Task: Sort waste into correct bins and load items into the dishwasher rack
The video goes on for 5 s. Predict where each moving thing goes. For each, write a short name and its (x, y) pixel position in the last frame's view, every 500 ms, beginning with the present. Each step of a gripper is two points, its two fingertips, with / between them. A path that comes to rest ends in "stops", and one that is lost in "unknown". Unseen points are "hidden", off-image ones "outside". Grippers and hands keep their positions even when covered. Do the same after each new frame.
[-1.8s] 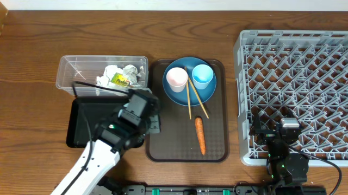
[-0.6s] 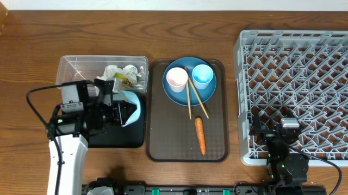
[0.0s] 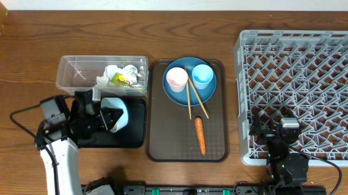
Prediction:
light blue bowl: (114, 114) (112, 113) (116, 108) (117, 106) (117, 105) (115, 103) (115, 102) (116, 102) (115, 101) stops
white rice: (113, 126) (108, 133) (110, 131) (111, 130) (111, 129) stops
robot's left gripper: (121, 110)/(121, 110) (114, 109)/(115, 109) (116, 106)/(117, 106) (116, 105)/(116, 105) (115, 104)/(115, 104) (114, 102)/(114, 102) (113, 100)/(113, 100) (114, 100)/(114, 100) (112, 98)/(112, 97) (112, 96)/(112, 96) (118, 97)/(118, 97)

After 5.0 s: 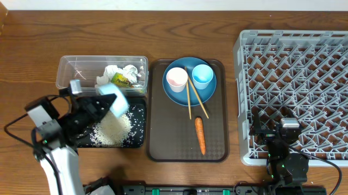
light blue bowl: (113, 100) (136, 118) (144, 123) (151, 125) (158, 129) (163, 135) stops
robot's left gripper: (118, 97)/(118, 97) (150, 117)/(150, 117) (170, 130)/(171, 130) (173, 128)/(174, 128) (183, 135)/(184, 135) (185, 140)/(187, 141) (184, 138)/(193, 140) (165, 117)/(175, 117) (180, 96)/(191, 96) (178, 91)/(189, 91) (187, 98)/(198, 98)

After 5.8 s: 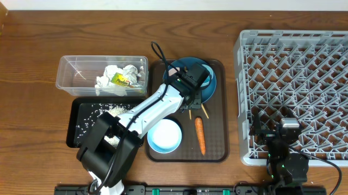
robot's left gripper: (191, 101)/(199, 101) (191, 101)/(198, 102) (190, 100)/(199, 100) (170, 84)/(180, 82) (157, 96)/(175, 93) (184, 118)/(195, 120) (206, 133)/(219, 136) (209, 135)/(222, 136) (207, 136)/(218, 137) (206, 137)/(216, 138) (205, 139)/(210, 140)

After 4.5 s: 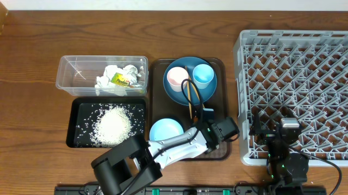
orange carrot: hidden hidden hidden hidden hidden (95, 110) (101, 112) (107, 115) (111, 120) stops
robot's left gripper: (206, 137)/(216, 138) (205, 139)/(210, 140) (207, 131)/(212, 131) (163, 116)/(169, 114) (120, 106)/(125, 102) (100, 106)/(104, 102) (106, 110)/(110, 106) (113, 117)/(117, 112) (112, 118)/(119, 110) (125, 101)/(139, 93) (137, 111)/(158, 102)

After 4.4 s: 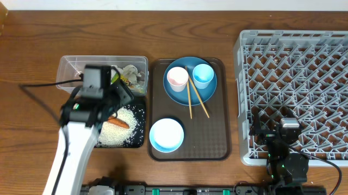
robot's left gripper: (120, 98)/(133, 88) (137, 111)/(158, 102) stops
robot's right gripper: (256, 111)/(287, 111) (256, 111)/(287, 111) (256, 111)/(287, 111) (256, 111)/(287, 111) (256, 111)/(287, 111) (256, 111)/(286, 111) (275, 112)/(312, 113) (251, 101)/(281, 94) (225, 101)/(244, 96) (202, 105)/(212, 100) (199, 109)/(207, 105)

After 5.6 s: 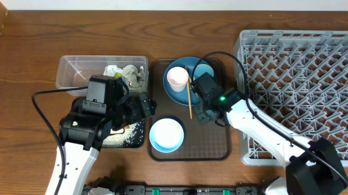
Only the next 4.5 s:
wooden chopstick: (197, 95) (197, 95) (197, 95) (201, 96) (210, 93) (224, 92) (251, 94) (259, 97) (255, 101) (252, 106)
wooden chopstick: (189, 93) (189, 93) (189, 92) (189, 97) (189, 124) stops
robot's right gripper: (202, 111)/(207, 109) (203, 113)/(208, 111) (206, 114)/(206, 114) (210, 114)/(210, 114) (220, 117)/(220, 117) (230, 114)/(230, 114) (261, 118)/(261, 118) (260, 116)/(260, 116) (257, 115)/(257, 115) (250, 116)/(263, 116)

